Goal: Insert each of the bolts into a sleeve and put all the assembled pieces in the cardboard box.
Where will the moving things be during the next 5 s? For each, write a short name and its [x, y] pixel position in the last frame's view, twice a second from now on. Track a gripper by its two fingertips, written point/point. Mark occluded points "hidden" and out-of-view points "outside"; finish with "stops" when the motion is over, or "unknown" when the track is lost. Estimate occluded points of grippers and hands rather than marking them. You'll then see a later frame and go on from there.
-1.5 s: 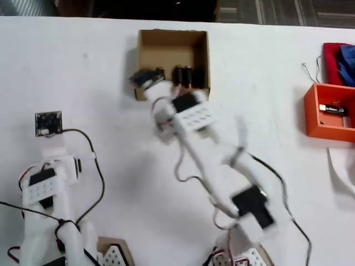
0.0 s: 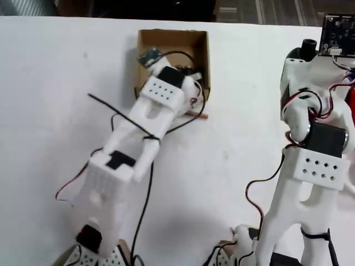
copper bolt: [196, 114] [189, 123] [183, 132] [162, 144] [141, 158] [128, 158] [115, 158] [102, 158] stops
black sleeve: [308, 50] [308, 50] [308, 50] [306, 50] [308, 49] [303, 49] [297, 49] [292, 49] stops
left gripper: [184, 115]/[189, 109] [180, 122]/[186, 116] [176, 129]/[183, 124] [159, 137]/[167, 138] [141, 150]/[149, 154] [127, 150]/[135, 154] [113, 150]/[121, 154] [99, 151]/[107, 154] [99, 149]/[107, 151] [98, 147]/[108, 148] [99, 146]/[108, 146]
right gripper: [298, 49]/[316, 53] [298, 49]/[316, 53] [298, 49]/[316, 53] [297, 49]/[314, 53] [298, 48]/[316, 52] [293, 48]/[311, 52] [288, 48]/[306, 52] [283, 49]/[301, 52] stops

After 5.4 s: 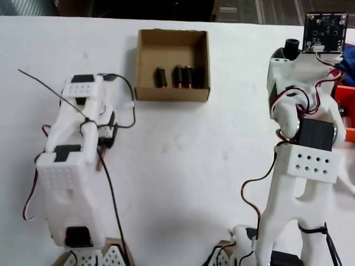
copper bolt: [102, 158] [100, 160] [85, 140] [79, 106] [77, 91] [120, 89] [169, 86] [182, 86] [187, 93] stops
black sleeve: [292, 49] [292, 49] [258, 59] [198, 82] [200, 96] [185, 109] [185, 114] [186, 118] stops
left gripper: [100, 146]/[108, 147] [99, 149]/[107, 150] [80, 132]/[92, 133] [70, 104]/[85, 103] [61, 90]/[74, 82] [105, 84]/[119, 79] [156, 74]/[174, 77] [169, 75]/[187, 77] [175, 81]/[193, 85] stops
right gripper: [282, 49]/[300, 52] [282, 49]/[300, 52] [248, 59]/[267, 61] [189, 83]/[205, 79] [192, 98]/[206, 93] [177, 109]/[192, 106] [177, 117]/[191, 110] [179, 121]/[193, 114] stops

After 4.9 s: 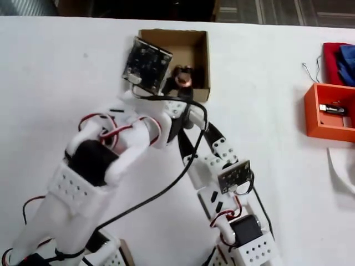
copper bolt: [186, 93] [187, 89] [185, 84] [185, 87] [185, 90] [180, 110] [181, 111] [189, 121] [190, 110] [183, 73] [171, 46]
black sleeve: [187, 120] [187, 120] [187, 120] [187, 120] [186, 120] [186, 122] [186, 122] [188, 122] [190, 111] [182, 74] [171, 47]
left gripper: [174, 80]/[191, 85] [175, 76]/[192, 81] [172, 71]/[190, 76] [173, 73]/[190, 77] [173, 76]/[190, 78] [169, 99]/[184, 100] [172, 108]/[187, 112] [154, 108]/[178, 115] [96, 102]/[118, 101] [81, 146]/[95, 145] [73, 174]/[82, 172]
right gripper: [180, 122]/[194, 116] [180, 122]/[194, 116] [180, 122]/[194, 115] [180, 123]/[193, 115] [180, 123]/[192, 115] [179, 125]/[191, 117] [179, 125]/[191, 117] [182, 123]/[195, 115] [183, 108]/[197, 105] [175, 72]/[190, 71] [164, 45]/[179, 46]

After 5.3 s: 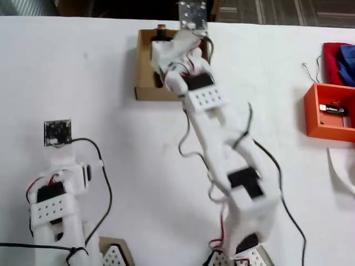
copper bolt: [161, 39] [155, 52] [152, 61] [147, 66] [148, 71] [148, 71] [149, 72] [152, 72] [154, 75] stops
black sleeve: [161, 38] [155, 50] [151, 59] [147, 65] [148, 70] [148, 70] [149, 71] [152, 71] [154, 73] stops
assembled bolt and sleeve: [161, 78] [161, 78] hidden hidden hidden hidden hidden hidden hidden [170, 78] [170, 78]
right gripper: [154, 38]/[169, 39] [148, 52]/[161, 51] [145, 61]/[158, 60] [141, 67]/[154, 66] [142, 72]/[154, 70] [142, 73]/[154, 71] [143, 73]/[156, 71] [146, 72]/[159, 71] [147, 73]/[164, 70] [160, 61]/[178, 59] [184, 41]/[203, 39]

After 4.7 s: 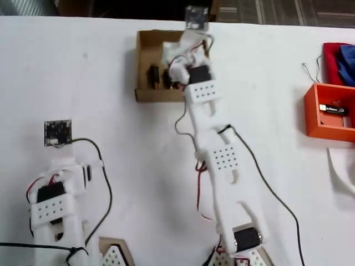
left gripper: [74, 175]/[83, 173] [70, 168]/[79, 166] [49, 160]/[61, 157] [82, 170]/[93, 172] [89, 167]/[99, 169] [82, 158]/[93, 158] [94, 172]/[104, 172] [112, 182]/[121, 183] [102, 185]/[111, 186] [95, 187]/[104, 188] [95, 187]/[104, 188]
right gripper: [166, 55]/[184, 53] [196, 32]/[216, 29] [233, 16]/[252, 16] [225, 95]/[240, 94] [215, 152]/[228, 150] [213, 161]/[225, 159] [227, 168]/[240, 170] [224, 181]/[235, 183] [221, 183]/[232, 184] stops

